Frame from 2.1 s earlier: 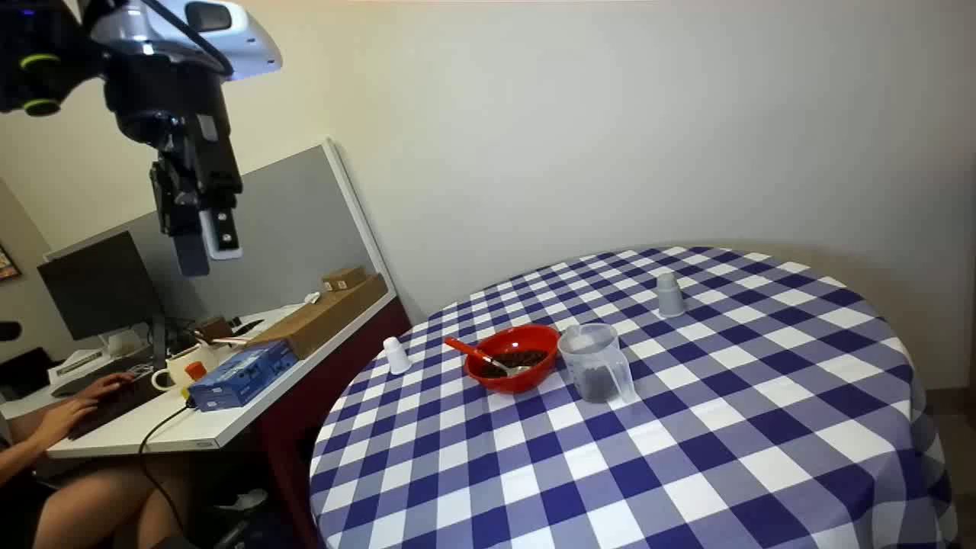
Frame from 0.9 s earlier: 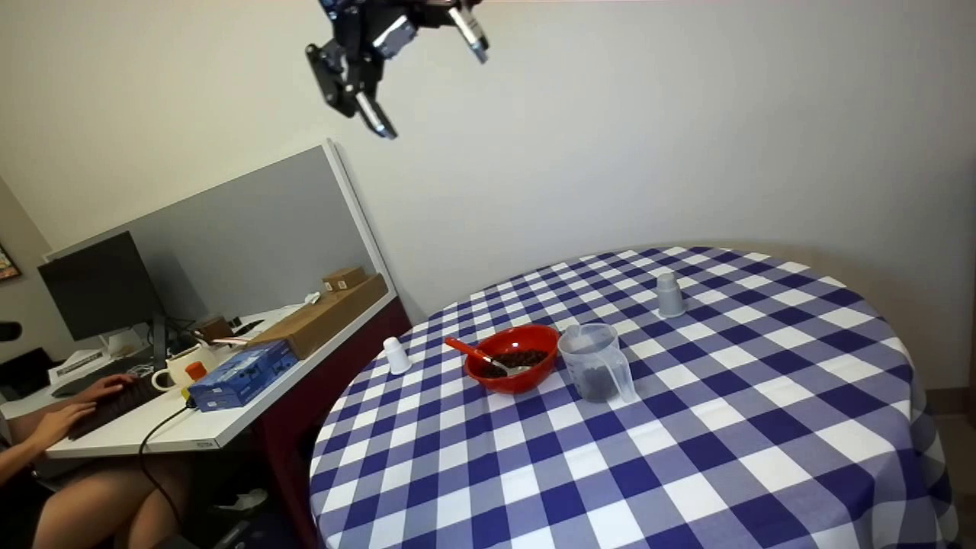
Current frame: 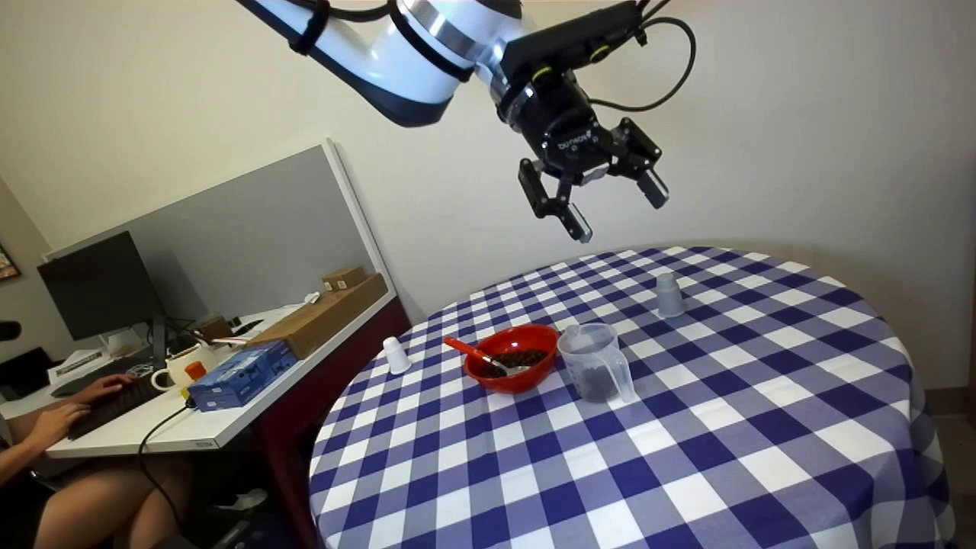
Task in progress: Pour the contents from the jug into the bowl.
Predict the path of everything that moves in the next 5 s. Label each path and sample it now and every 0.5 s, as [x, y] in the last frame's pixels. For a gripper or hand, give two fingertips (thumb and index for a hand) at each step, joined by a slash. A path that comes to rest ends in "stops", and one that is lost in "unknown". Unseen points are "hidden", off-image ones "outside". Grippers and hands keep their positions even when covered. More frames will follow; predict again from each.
clear plastic measuring jug: [596, 363] [596, 363] [596, 363] [596, 363] [596, 363] [596, 363] [596, 363] [596, 363] [596, 363] [597, 362] [597, 342]
cream mug: [183, 371] [183, 371] [183, 371] [98, 360] [3, 337] hidden hidden hidden [0, 343] [31, 353] [100, 370]
human hand on the left: [73, 410]/[92, 407] [131, 388]/[155, 382] [151, 375]/[168, 368] [76, 368]/[88, 377] outside outside outside outside outside [15, 363]/[29, 372] [69, 373]/[81, 382]
gripper: [664, 202]/[595, 237] [654, 262]/[584, 287] [650, 298]/[582, 318] [653, 323]/[585, 342] [650, 328]/[586, 347] [643, 327]/[580, 345] [648, 328]/[585, 346] [646, 333]/[584, 352] [641, 351]/[598, 365] [633, 364]/[605, 374] [628, 355]/[610, 361]

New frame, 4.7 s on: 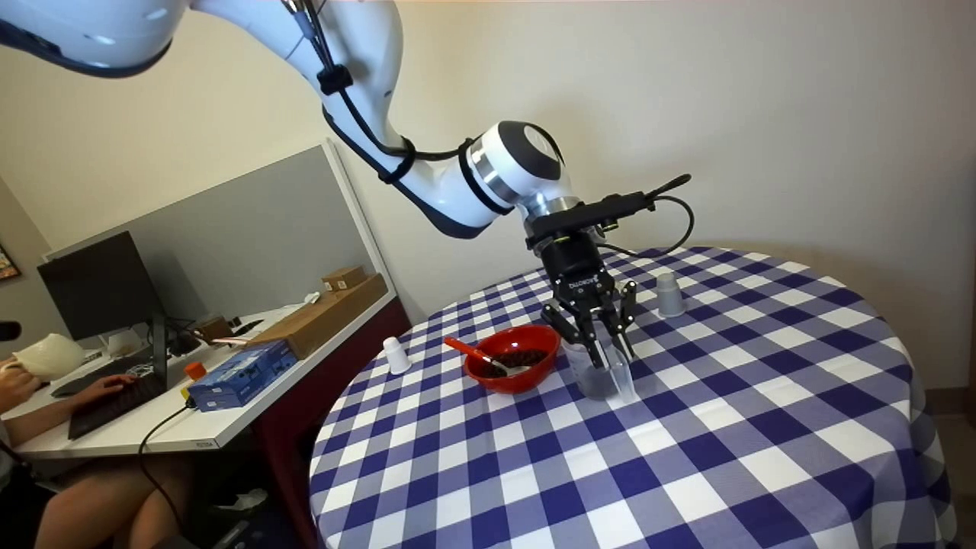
clear plastic measuring jug: [598, 361] [597, 332] [590, 273] [561, 268] [549, 266] [543, 264] [536, 260] [532, 258] [528, 254] [521, 246] [515, 239]
cream mug: [47, 358] [126, 376] [158, 381] [165, 379] stops
human hand on the left: [15, 363]/[29, 372] [95, 378]/[107, 387] [127, 385]/[139, 392] [137, 383]/[150, 388] [118, 390]/[133, 391] [92, 400]/[109, 397] [77, 406]/[95, 401] stops
gripper: [629, 366]/[611, 372] [627, 338]/[610, 345] [622, 248]/[611, 258] [581, 227]/[576, 236] [546, 227]/[544, 236] [532, 215]/[533, 224] [527, 221]/[528, 229] [514, 223]/[517, 228] [502, 219]/[506, 224] [491, 212]/[496, 216] [482, 206]/[488, 210]

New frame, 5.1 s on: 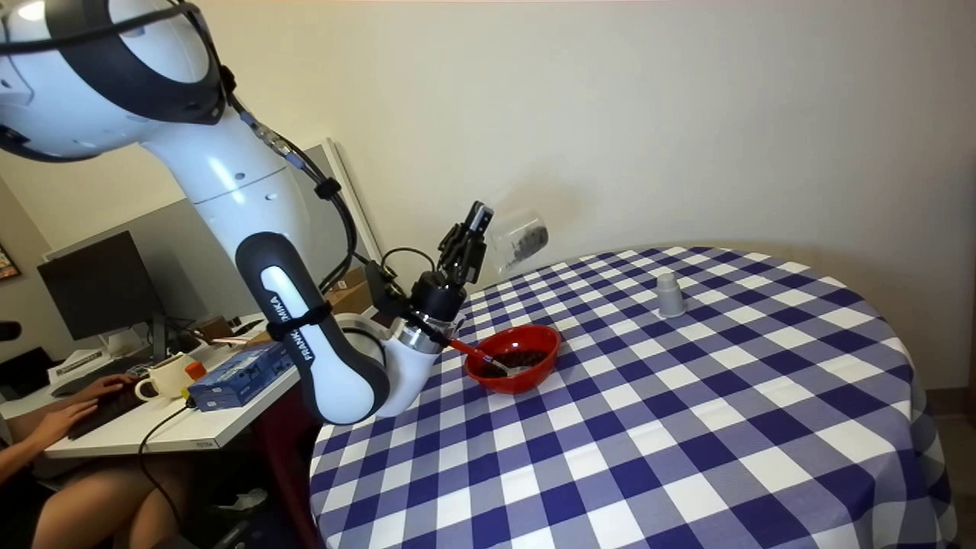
clear plastic measuring jug: [514, 238] [510, 230] [506, 223] [507, 218] [510, 217] [511, 217] [512, 217] [521, 214] [536, 215] [551, 219] [580, 214]
gripper: [480, 205]/[486, 209] [475, 193]/[482, 196] [470, 189]/[477, 192] [469, 188]/[477, 190] [473, 187]/[481, 190] [472, 189]/[479, 191] [473, 188]/[481, 191] [482, 187]/[488, 191] [498, 184]/[502, 190] [520, 185]/[521, 195] [558, 173]/[553, 184]

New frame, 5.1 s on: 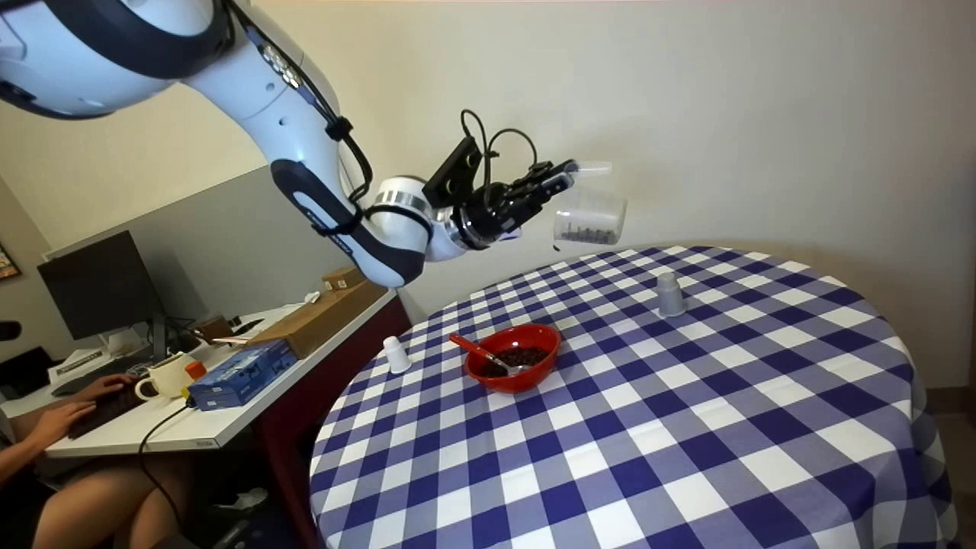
clear plastic measuring jug: [589, 212] [619, 225] [613, 279] [605, 316] [608, 338] [636, 338] [640, 347] [639, 355] stops
gripper: [576, 165]/[570, 177] [628, 176]/[617, 187] [636, 240]/[622, 248] [643, 299]/[630, 304] [651, 335]/[636, 338] [684, 327]/[668, 332] [676, 342]/[659, 348] [677, 358]/[657, 366] [676, 321]/[626, 339] [589, 224]/[514, 236] [488, 210]/[428, 227]

